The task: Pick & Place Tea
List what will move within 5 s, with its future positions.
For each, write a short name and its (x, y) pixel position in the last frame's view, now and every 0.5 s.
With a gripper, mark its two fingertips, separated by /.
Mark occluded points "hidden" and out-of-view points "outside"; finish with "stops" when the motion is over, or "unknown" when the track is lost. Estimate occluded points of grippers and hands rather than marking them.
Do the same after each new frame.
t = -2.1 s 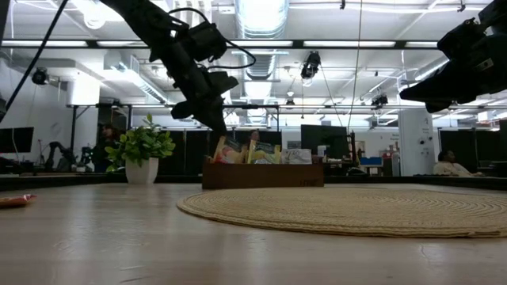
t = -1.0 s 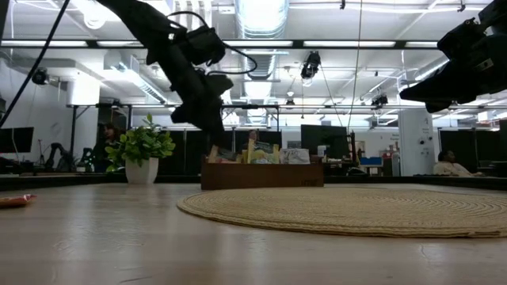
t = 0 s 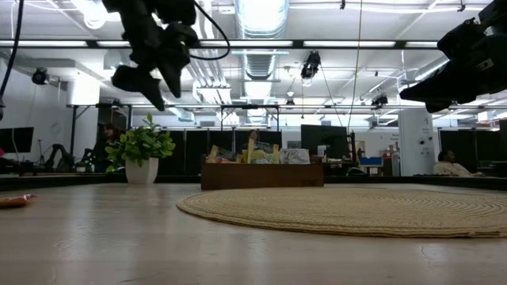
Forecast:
robot's left gripper: (167, 108)/(182, 96) (115, 94)/(137, 84) (43, 82)/(67, 65) (3, 81)/outside outside outside outside outside outside outside outside

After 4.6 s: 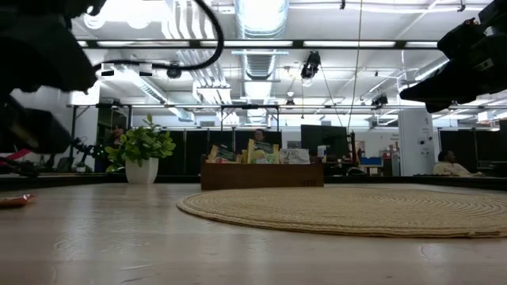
red and yellow tea packet: hidden hidden (22, 214) (22, 214) (22, 214) (18, 215) (12, 216) (8, 217) (6, 217) stops
robot's left gripper: outside outside outside (51, 128)/outside (59, 144)/(4, 112) (47, 188)/outside (31, 201)/outside outside outside outside outside

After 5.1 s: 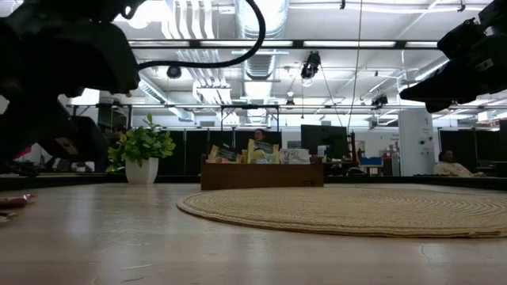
red and yellow tea packet: (3, 217) (3, 217) (3, 217) (5, 217) (33, 213) (70, 183) (126, 150) (183, 134) (215, 134) (220, 155) (222, 160)
robot's left gripper: outside outside outside outside (20, 269)/outside (17, 237)/(12, 238) (143, 148)/(142, 149) (212, 125)/(212, 125) (229, 136)/(229, 136) (239, 157)/(239, 157) (235, 169)/(235, 170)

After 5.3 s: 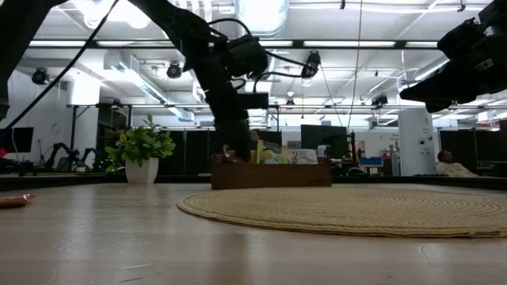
robot's left gripper: (248, 157)/(248, 158) (242, 155)/(242, 163) (245, 150)/(246, 161) (251, 145)/(250, 152) (250, 136)/(248, 142) (236, 123)/(239, 119) (220, 136)/(230, 121) (220, 147)/(231, 137) (221, 151)/(228, 146) (225, 148)/(225, 148) (234, 138)/(234, 138)

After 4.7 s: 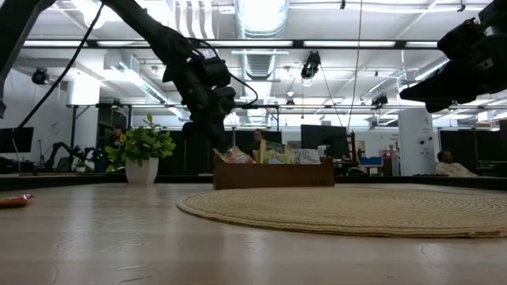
robot's left gripper: (227, 147)/(227, 147) (234, 136)/(234, 136) (236, 139)/(236, 139) (231, 132)/(231, 132) (195, 109)/(195, 109) (125, 103)/(125, 103) (69, 107)/(69, 107) (34, 114)/(34, 114) outside outside outside

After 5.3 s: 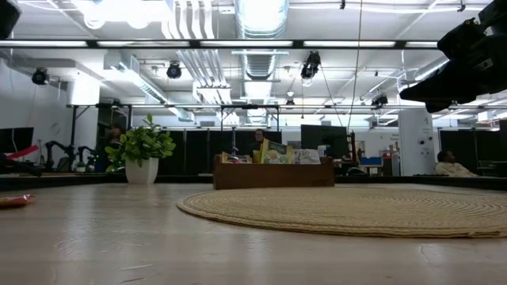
orange tea packet: hidden hidden hidden hidden hidden (128, 105) (206, 115) (237, 126) (239, 145) (235, 154) (235, 158)
robot's left gripper: outside outside outside outside outside (129, 104)/(129, 104) (210, 114)/(210, 114) (243, 128)/(243, 128) (243, 145)/(243, 145) (240, 152)/(240, 152) (238, 150)/(242, 153)

